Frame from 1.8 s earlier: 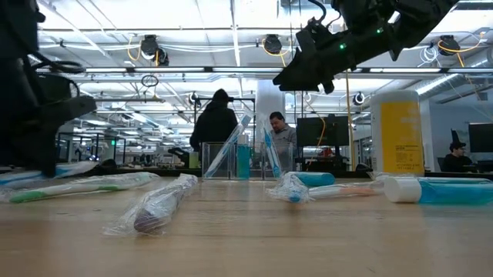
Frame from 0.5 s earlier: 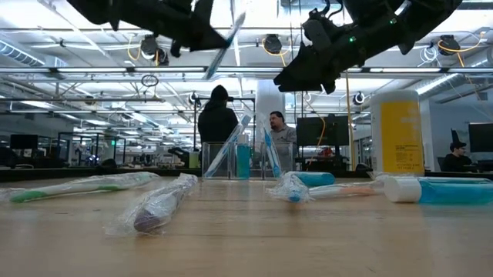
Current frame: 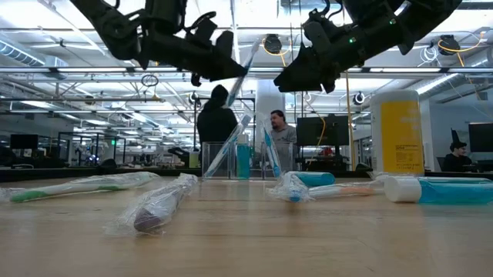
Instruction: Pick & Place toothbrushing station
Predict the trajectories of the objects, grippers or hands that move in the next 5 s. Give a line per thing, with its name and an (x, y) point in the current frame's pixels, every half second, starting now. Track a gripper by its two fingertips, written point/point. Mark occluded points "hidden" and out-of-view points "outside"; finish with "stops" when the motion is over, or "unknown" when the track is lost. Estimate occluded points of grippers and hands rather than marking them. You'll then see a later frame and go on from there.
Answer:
wrapped blue toothbrush: (242, 74) (220, 84) (222, 111) (220, 129) (221, 139) stops
robot's left gripper: (246, 72)/(246, 72) (224, 80)/(225, 80) (226, 107)/(226, 106) (223, 131)/(224, 131) (220, 138)/(224, 138) (220, 134)/(224, 133) (213, 112)/(223, 109) (208, 88)/(215, 82) (202, 110)/(208, 106) (203, 105)/(209, 100) (202, 107)/(206, 102)
robot's right gripper: (278, 81)/(283, 86) (279, 83)/(284, 88) (274, 73)/(279, 78) (274, 73)/(279, 78) (274, 73)/(279, 78) (274, 73)/(279, 79) (279, 84)/(284, 89) (276, 105)/(282, 109) (279, 109)/(287, 114) (301, 150)/(311, 151) (292, 177)/(304, 176)

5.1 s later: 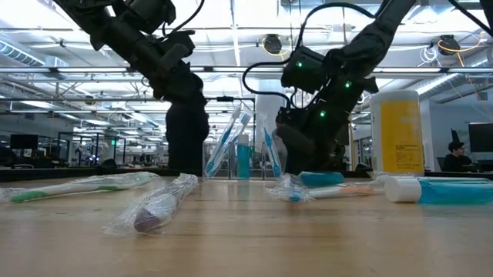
small blue mouthwash bottle: (317, 178) (323, 178) (334, 178) (298, 140) (262, 101) (240, 74) (238, 65) (236, 55) (236, 56) (235, 59) (229, 77)
robot's left gripper: (201, 108)/(206, 103) (201, 109)/(205, 104) (200, 109)/(205, 104) (201, 108)/(205, 104) (204, 105)/(208, 99) (216, 88)/(220, 79) (236, 72)/(241, 61) (236, 66)/(242, 56) (238, 63)/(241, 58) (236, 68)/(240, 63) (230, 84)/(233, 82)
robot's right gripper: (295, 179)/(307, 178) (302, 181)/(310, 181) (311, 176)/(316, 176) (273, 124)/(277, 128) (232, 52)/(236, 55) (231, 50)/(235, 55) (230, 40)/(234, 45) (229, 35)/(233, 40) (229, 34)/(233, 40) (228, 40)/(233, 46) (233, 47)/(240, 57)

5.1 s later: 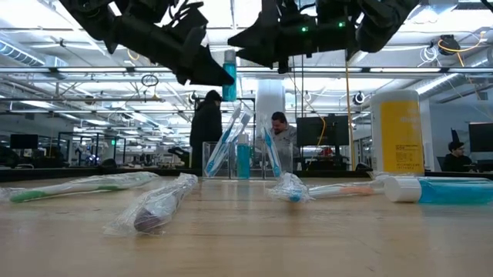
small blue mouthwash bottle: (230, 75) (231, 73) (232, 71) (231, 72) (230, 74) (230, 75) (233, 88) (250, 103) (246, 115) stops
robot's left gripper: (230, 84)/(233, 82) (232, 80)/(235, 78) (232, 80)/(235, 77) (232, 79)/(235, 76) (231, 81)/(234, 79) (231, 83)/(234, 80) (229, 86)/(233, 83) (226, 92)/(231, 87) stops
robot's right gripper: (233, 45)/(239, 56) (232, 51)/(239, 61) (232, 50)/(238, 60) (224, 51)/(230, 59) (225, 55)/(230, 63) (226, 60)/(229, 64) (228, 71)/(231, 75) (245, 90)/(251, 91) (243, 103)/(248, 105) (241, 98)/(247, 99) (244, 101)/(249, 103)

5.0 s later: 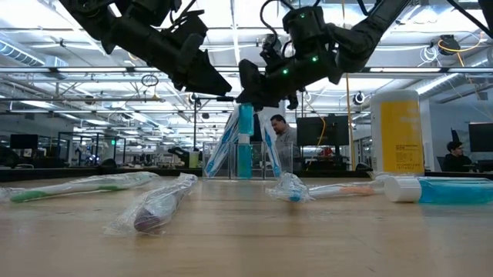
small blue mouthwash bottle: (246, 114) (250, 121) (252, 129) (252, 138) (251, 147) (251, 153) (251, 155) stops
robot's right gripper: (244, 101)/(249, 103) (249, 108)/(255, 110) (252, 116)/(258, 118) (254, 127)/(260, 129) (249, 135)/(256, 137) (246, 133)/(257, 135) (243, 129)/(254, 130) (244, 104)/(254, 104) (315, 116)/(323, 118) (384, 154)/(394, 152) (399, 180)/(410, 178)

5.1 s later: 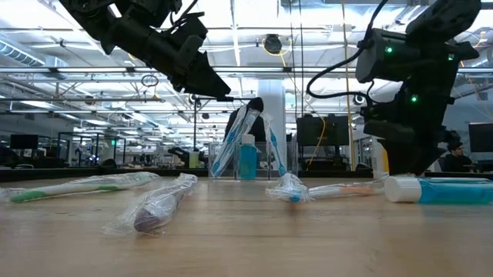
wrapped white toothbrush: (428, 178) (369, 129) (311, 80) (281, 79) (278, 119) (280, 128) (277, 137) stops
robot's left gripper: (224, 95)/(229, 91) (224, 95)/(229, 91) (225, 94)/(229, 90) (225, 94)/(229, 90) (225, 94)/(229, 90) (225, 94)/(229, 90) (224, 94)/(229, 90) (220, 103)/(225, 98) (175, 145)/(183, 139) (134, 161)/(147, 155) (127, 194)/(142, 190)
robot's right gripper: (400, 182)/(410, 180) (365, 163)/(366, 163) (283, 49)/(283, 50) (273, 61)/(274, 62) (273, 99)/(274, 99) (276, 107)/(279, 108) (276, 108)/(285, 110) (272, 91)/(281, 95) (273, 103)/(278, 105) stops

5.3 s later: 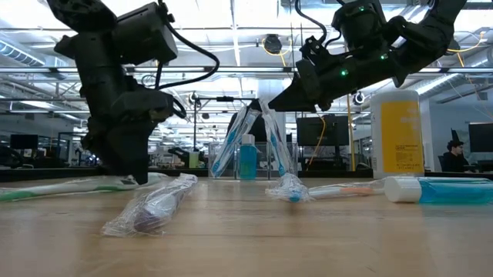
wrapped green toothbrush: (82, 187) (114, 172) (206, 109) (228, 80) (231, 101) (230, 132) (227, 139) stops
robot's left gripper: (128, 196)/(138, 194) (175, 167)/(176, 167) (235, 77)/(235, 77) (235, 52)/(235, 51) (243, 74)/(243, 74) (238, 105)/(238, 105) (230, 120)/(230, 120) (225, 117)/(232, 119) (198, 88)/(204, 88) (186, 90)/(192, 89) (187, 91)/(193, 90)
robot's right gripper: (273, 104)/(279, 107) (273, 104)/(279, 107) (273, 103)/(279, 106) (273, 103)/(278, 105) (272, 101)/(278, 104) (273, 102)/(278, 104) (272, 102)/(278, 104) (272, 102)/(278, 104) (268, 93)/(272, 97) outside/(256, 1) (347, 85)/(331, 106)

